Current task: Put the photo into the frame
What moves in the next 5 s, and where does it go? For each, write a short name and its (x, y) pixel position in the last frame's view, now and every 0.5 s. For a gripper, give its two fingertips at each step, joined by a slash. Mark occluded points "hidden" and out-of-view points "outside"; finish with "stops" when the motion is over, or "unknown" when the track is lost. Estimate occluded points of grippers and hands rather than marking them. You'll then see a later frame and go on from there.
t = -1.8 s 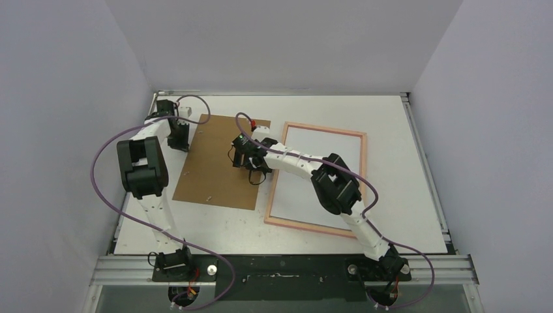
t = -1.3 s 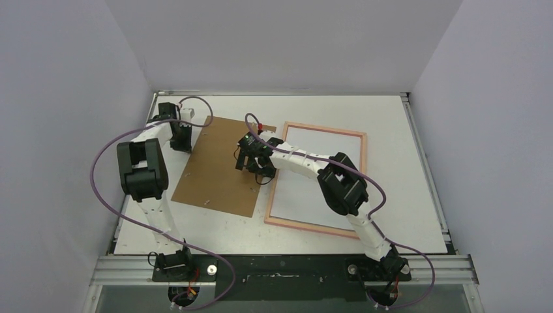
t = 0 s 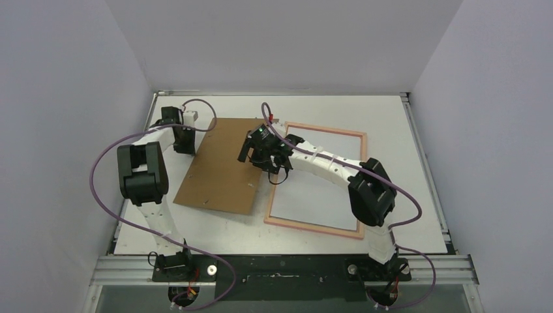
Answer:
brown backing board: (229, 164) (248, 169) (257, 174) (259, 174) (261, 174) (263, 175) (263, 175) (262, 175) (259, 171) (265, 163) (308, 159)
robot's left gripper: (197, 155)/(198, 155) (217, 157)/(217, 157) (221, 164)/(221, 164) (225, 168)/(225, 169) (226, 171)/(226, 172) (226, 172)/(226, 172) (226, 173)/(226, 173) (225, 173)/(225, 173) (224, 174)/(224, 174) (211, 163)/(219, 162) (210, 156)/(218, 155)
robot's right gripper: (239, 160)/(260, 168) (262, 166)/(283, 175) (275, 169)/(294, 179) (281, 165)/(299, 175) (289, 159)/(307, 168) (289, 162)/(306, 170) (289, 166)/(305, 174) (289, 168)/(296, 172) (279, 161)/(282, 164) (287, 156)/(288, 157) (333, 153)/(333, 153)

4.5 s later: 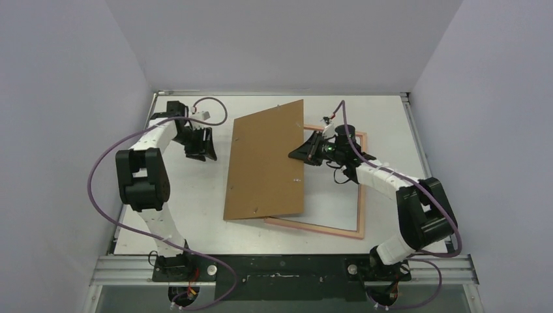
brown backing board: (265, 163) (312, 159) (318, 169) (329, 162) (331, 167) (330, 169) (324, 169) (314, 167) (296, 163) (283, 162) (278, 163)
light wooden picture frame: (320, 177) (320, 177) (320, 177) (320, 177) (320, 177) (320, 177) (303, 175) (284, 172) (276, 172) stops
robot's left gripper: (208, 160)/(217, 159) (212, 157)/(219, 156) (237, 166)/(244, 166) (270, 157)/(278, 158) (277, 159)/(283, 160) (277, 159)/(282, 160) (266, 156)/(270, 157) (238, 158)/(242, 158) (221, 157)/(234, 156) (214, 155)/(224, 153) (217, 161)/(225, 160)
robot's right gripper: (290, 155)/(290, 155) (335, 155)/(335, 155) (345, 162)/(345, 163) (358, 155)/(358, 155) (355, 166)/(356, 166) (355, 167)/(355, 167) (353, 168)/(353, 168) (337, 165)/(337, 166) (320, 157)/(320, 157) (309, 151)/(309, 151) (304, 152)/(304, 152)

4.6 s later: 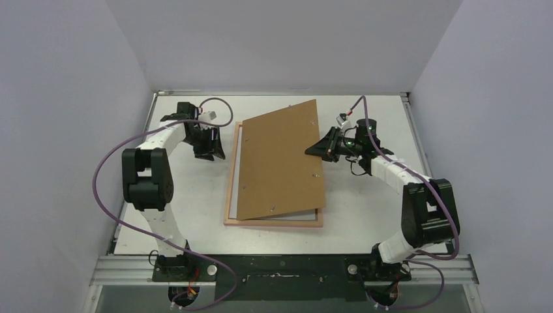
robot's left gripper: (216, 159)/(225, 158) (219, 162)/(226, 160) (222, 163)/(228, 162) (222, 167)/(228, 166) (222, 169)/(228, 168) (224, 169)/(229, 168) (226, 169)/(230, 169) stops
robot's right gripper: (306, 152)/(306, 152) (302, 152)/(302, 152) (300, 154)/(300, 155) (300, 157)/(301, 158) (300, 158)/(300, 158) (298, 157)/(299, 158) (298, 157)/(298, 157) (298, 156)/(298, 157) (297, 158)/(297, 158) (294, 161)/(307, 168) (293, 164)/(313, 167)

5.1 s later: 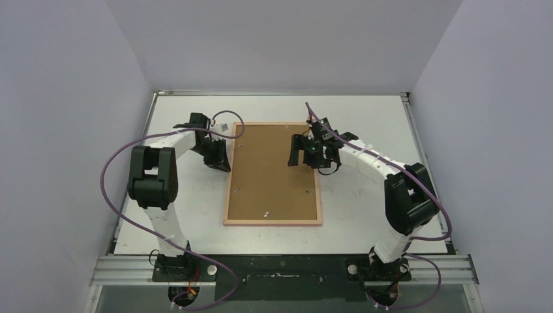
robot's left gripper: (230, 171)/(231, 171) (230, 171)/(231, 171) (227, 170)/(228, 170) (227, 168)/(228, 168) (224, 164)/(225, 164) (222, 160)/(224, 160) (216, 172)/(218, 171) (214, 188)/(216, 189) (228, 195)/(230, 197) (253, 210)/(254, 212) (256, 181)/(259, 185)
robot's right gripper: (289, 164)/(310, 166) (287, 159)/(308, 160) (290, 136)/(297, 137) (294, 139)/(299, 139) (283, 118)/(296, 119) (280, 117)/(295, 116) (311, 123)/(332, 129) (298, 131)/(315, 139) (287, 119)/(302, 127) (273, 112)/(288, 120) (281, 110)/(297, 118)

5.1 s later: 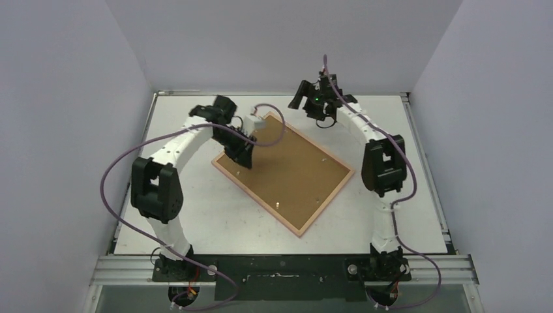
brown backing board: (283, 169) (283, 169) (283, 169) (284, 173) (284, 177) stops
light wooden picture frame: (283, 169) (283, 169) (283, 169) (284, 173) (284, 177) stops
robot's left gripper: (249, 165)/(252, 168) (216, 141)/(220, 141) (221, 137)/(224, 137) (222, 157)/(224, 157) (218, 192)/(219, 193) (207, 173)/(210, 173) (220, 173)/(222, 172) (226, 178)/(228, 177) stops
robot's right gripper: (289, 106)/(306, 114) (338, 148)/(356, 161) (334, 179)/(349, 193) (329, 168)/(343, 182) (325, 151)/(341, 162) (291, 124)/(311, 129) (234, 150)/(253, 148) (229, 145)/(243, 143) (231, 159)/(241, 157) (225, 158)/(233, 154) (223, 160)/(230, 156)

